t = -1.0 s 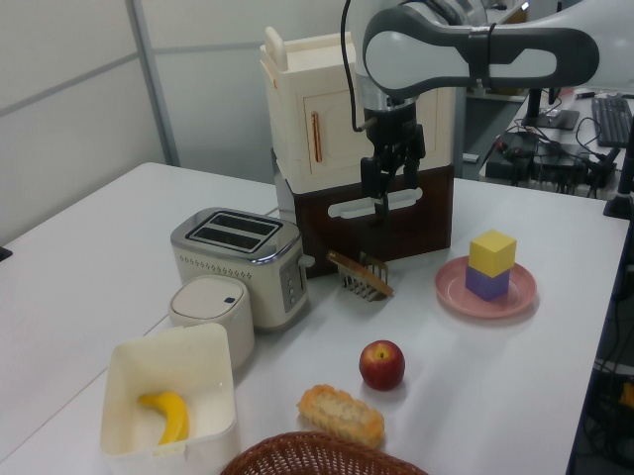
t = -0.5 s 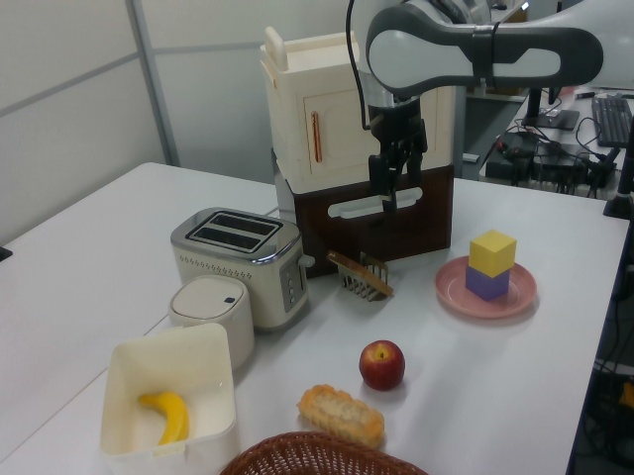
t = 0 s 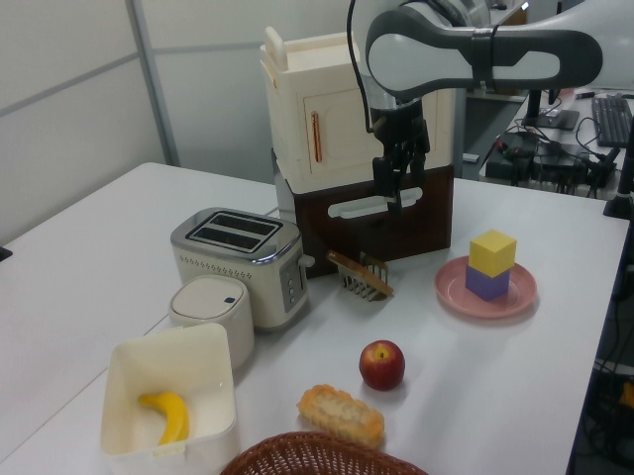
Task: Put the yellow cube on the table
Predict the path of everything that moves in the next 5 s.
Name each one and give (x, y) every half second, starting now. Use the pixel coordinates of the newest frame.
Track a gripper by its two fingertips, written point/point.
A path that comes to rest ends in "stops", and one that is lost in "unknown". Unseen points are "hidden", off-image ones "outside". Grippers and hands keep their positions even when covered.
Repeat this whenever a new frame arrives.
yellow cube: (492, 253) (492, 253) (492, 253) (492, 253) (492, 253) (492, 253) (492, 253) (492, 253) (487, 255) (457, 260) (406, 278)
gripper: (419, 184)/(397, 211) (466, 172)/(428, 192) (493, 177)/(454, 193) (518, 188)/(487, 211) (512, 205)/(483, 227) (506, 207)/(478, 229) (507, 226)/(475, 244) (507, 235)/(476, 254) (501, 242)/(482, 255) (470, 247)/(450, 259) (421, 265)/(399, 277)

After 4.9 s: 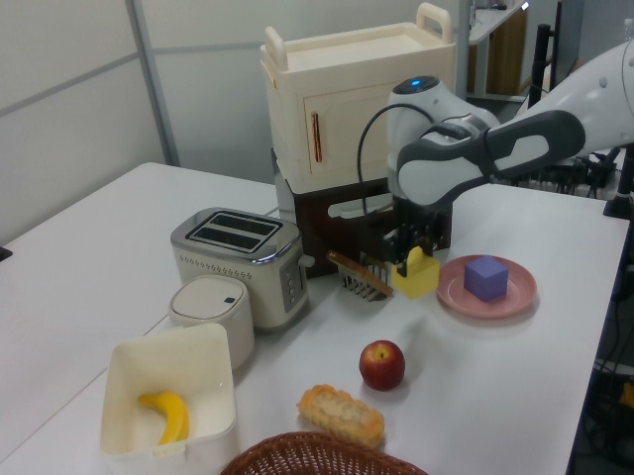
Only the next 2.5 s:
yellow cube: (415, 273) (357, 306) (344, 326) (338, 339) (341, 339) (343, 339)
gripper: (426, 261)/(404, 273) (369, 293)/(344, 305) (345, 307)/(320, 320) (349, 322)/(323, 339) (365, 300)/(332, 331) (385, 243)/(354, 276)

